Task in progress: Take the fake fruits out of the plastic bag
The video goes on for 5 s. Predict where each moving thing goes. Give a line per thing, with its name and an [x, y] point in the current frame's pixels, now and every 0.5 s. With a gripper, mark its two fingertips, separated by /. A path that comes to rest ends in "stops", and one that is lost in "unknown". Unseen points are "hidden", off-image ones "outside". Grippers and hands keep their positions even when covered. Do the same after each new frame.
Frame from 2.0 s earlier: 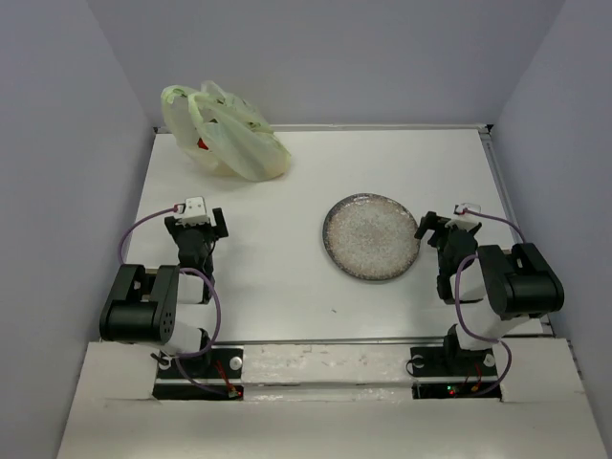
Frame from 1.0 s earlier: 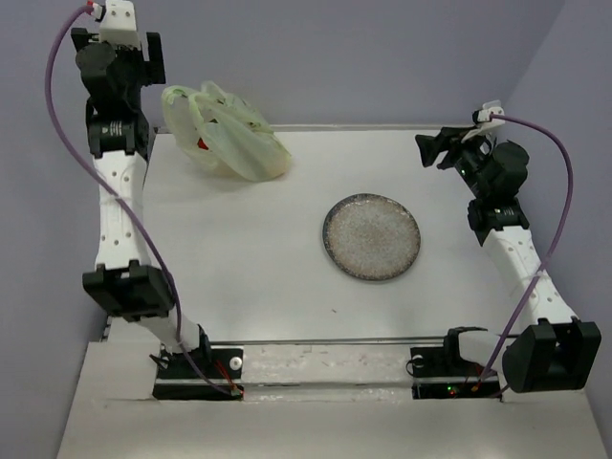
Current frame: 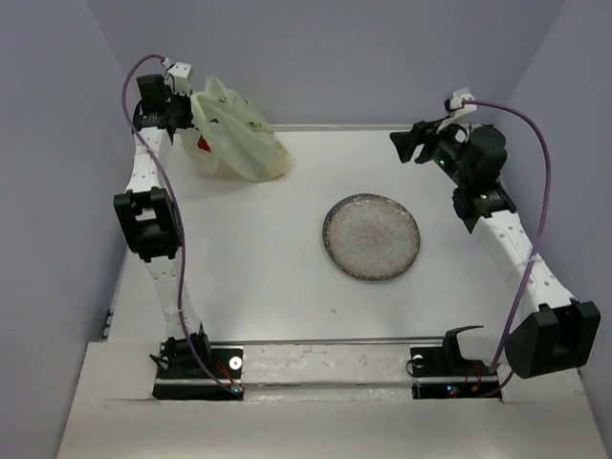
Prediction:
light green plastic bag: [233, 135] [234, 177] [230, 205] [228, 202] [263, 182] [273, 222] [255, 222] [265, 237] [268, 234] [260, 242] [258, 245]
red lychee bunch with green leaves: [215, 143] [235, 187] [229, 217] [228, 221] [256, 197] [269, 228] [238, 224] [241, 247] [236, 236] [239, 243] [240, 244]
small oblong yellow fruit: hidden [260, 158] hidden hidden hidden hidden hidden [267, 251] [267, 248] [266, 250] [262, 251]
yellow banana bunch: hidden [218, 209] [226, 242] [223, 251] [267, 222] [250, 225] [229, 214] hidden [228, 218] hidden hidden
robot's left gripper: [192, 114]/[192, 114] [237, 158]/[237, 158] [237, 184]/[237, 184] [234, 186]/[234, 186] [210, 144]/[210, 144] [217, 215]/[217, 215] [176, 206]/[176, 206] [200, 257]/[200, 257] [166, 211]/[198, 234] [183, 187]/[209, 214] [208, 215]/[208, 215]
robot's right gripper: [389, 133]/[410, 125] [274, 165]/[293, 147] [268, 161]/[289, 141] [250, 147]/[250, 147] [321, 128]/[321, 128] [325, 223]/[325, 223] [296, 217]/[296, 217] [323, 263]/[337, 257] [317, 204]/[337, 183] [253, 233]/[255, 230] [242, 244]/[243, 243]

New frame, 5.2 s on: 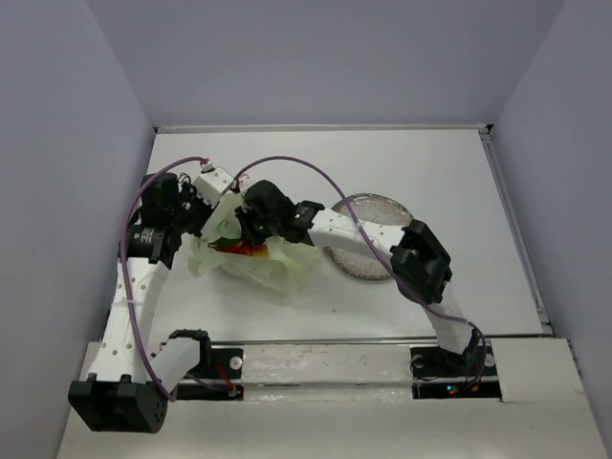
light green plastic bag: [257, 247] [260, 243] [264, 240] [266, 239] [265, 239] [265, 240] [264, 240] [262, 243] [263, 239] [264, 231] [264, 228]
red lychee bunch with green leaves: [240, 245] [251, 240] [252, 238] [251, 237] [251, 237] [250, 237] [249, 236] [248, 238] [253, 229] [255, 203] [247, 148]
robot's left gripper: [206, 210]/[206, 210] [213, 215]/[236, 240] [228, 212]/[246, 244] [231, 227]/[245, 260] [222, 223]/[222, 223] [221, 238]/[221, 238] [217, 232]/[217, 232] [211, 230]/[211, 230] [205, 225]/[205, 225] stops
robot's right gripper: [243, 236]/[244, 235] [257, 206]/[259, 205] [252, 208]/[254, 207] [252, 208]/[254, 208] [247, 231]/[251, 227] [234, 234]/[241, 228] [230, 234]/[247, 222] [234, 243]/[239, 237] [242, 231]/[249, 222] [250, 201]/[258, 193] [261, 128]/[270, 124]

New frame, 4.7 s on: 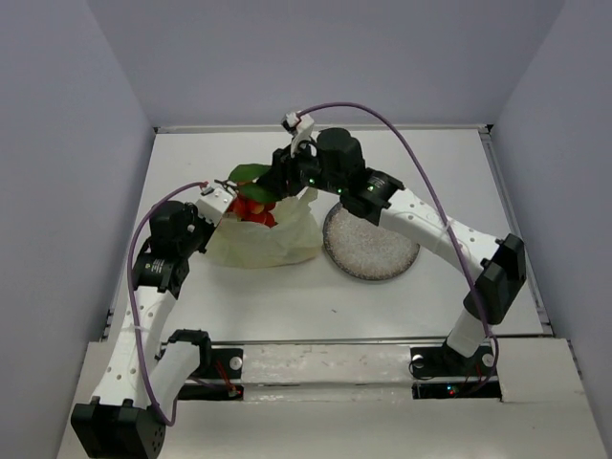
light green plastic bag: [265, 230] [264, 227] [264, 227] [264, 227] [264, 228] [264, 228] [264, 230] [260, 239] stops
red lychee bunch with green leaves: [252, 194] [245, 125] [328, 108] [346, 197] [356, 225] stops
robot's left gripper: [205, 223]/[205, 223] [207, 222]/[207, 222] [208, 220]/[208, 220] [209, 224]/[209, 224] [211, 225]/[211, 225] [212, 225]/[212, 225] [208, 225]/[208, 225] [209, 228]/[209, 228] [214, 247]/[218, 255] [215, 250]/[215, 250] [213, 243]/[213, 243]
robot's right gripper: [255, 181]/[264, 173] [258, 103]/[267, 100] [334, 96]/[345, 96] [366, 208]/[377, 208] [362, 222]/[382, 223] [346, 164]/[376, 153] [241, 185]/[241, 184] [266, 249]/[266, 249] [279, 264]/[284, 259] [241, 246]/[251, 236] [255, 238]/[268, 227]

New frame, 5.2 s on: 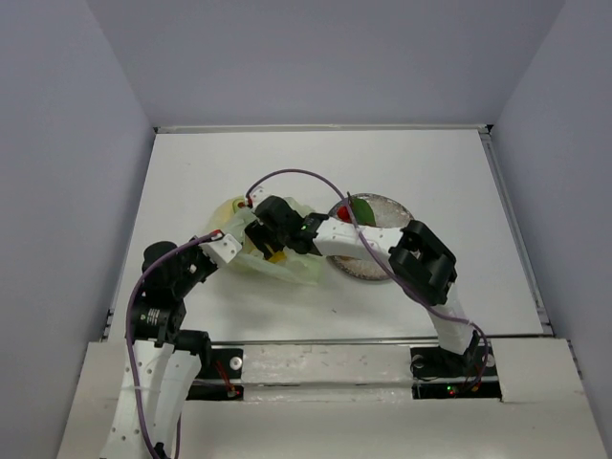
small oblong yellow fruit: [271, 254] [274, 263] [275, 270] [262, 256] [263, 208] [333, 157] [397, 225] [394, 228] hidden [394, 228] [394, 228]
robot's left gripper: [213, 243]/[213, 243] [212, 241]/[212, 241] [210, 240]/[210, 240] [210, 240]/[210, 240] [203, 234]/[203, 234] [202, 232]/[202, 232] [204, 232]/[204, 232] [205, 232]/[205, 232] [207, 232]/[207, 232] [208, 233]/[208, 233] [212, 231]/[212, 231]
robot's right gripper: [263, 246]/[282, 230] [260, 266]/[275, 244] [269, 282]/[279, 256] [276, 277]/[282, 264] [255, 234]/[262, 218] [359, 152]/[374, 151] [389, 231]/[404, 232] [381, 208]/[412, 208] [252, 220]/[262, 206] [257, 248]/[263, 243] [261, 237]/[269, 230]

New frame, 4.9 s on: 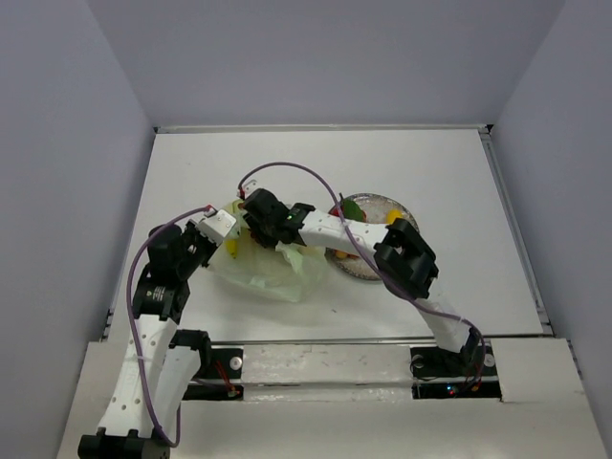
light green plastic bag: [269, 250] [268, 251] [268, 248] [268, 243] [268, 239] stops
dark red grape bunch: [265, 233] hidden hidden hidden hidden hidden [251, 185] [315, 167] [381, 196] [385, 231] [383, 238]
yellow banana bunch: [236, 230] [236, 230] [238, 227] [240, 221] stops
robot's right gripper: [263, 236]/[271, 230] [251, 258]/[258, 250] [261, 248]/[273, 238] [262, 229]/[281, 215] [269, 218]/[282, 210] [272, 216]/[273, 215] [246, 203]/[247, 201] [329, 126]/[331, 125] [383, 199]/[385, 200] [387, 233]/[389, 233] [372, 227]/[396, 230]

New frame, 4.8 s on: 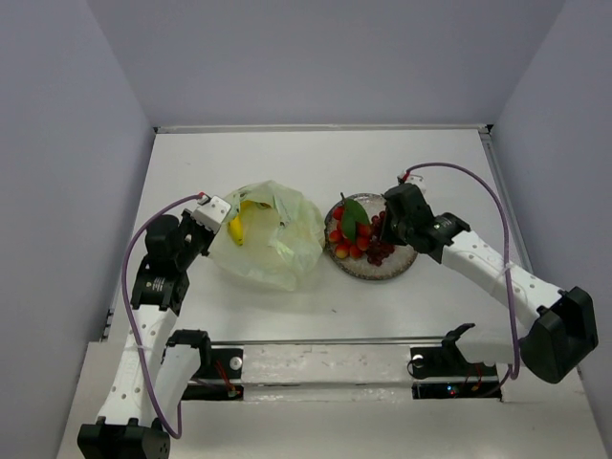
light green plastic bag: [269, 234] [269, 234] [269, 234] [268, 235] [268, 237] [268, 234] [263, 227] [256, 221] stops
yellow banana bunch: [241, 219] [241, 219] [241, 219] [241, 219] [240, 220] [239, 219] [234, 215] [241, 229] [293, 173] [351, 166] [392, 201]
robot's left gripper: [210, 220]/[210, 220] [210, 219]/[210, 219] [210, 219]/[210, 219] [209, 219]/[209, 219] [212, 219]/[212, 219] [213, 219]/[213, 219] [206, 217]/[206, 217] [198, 214]/[198, 214] stops
robot's right gripper: [381, 231]/[387, 232] [359, 193]/[387, 192] [339, 173]/[359, 169] [233, 224]/[245, 215] [227, 233]/[248, 225] [232, 230]/[242, 226] [232, 233]/[239, 228] [250, 255]/[254, 248] [269, 235]/[272, 227] [367, 187]/[376, 188] [371, 212]/[380, 213]

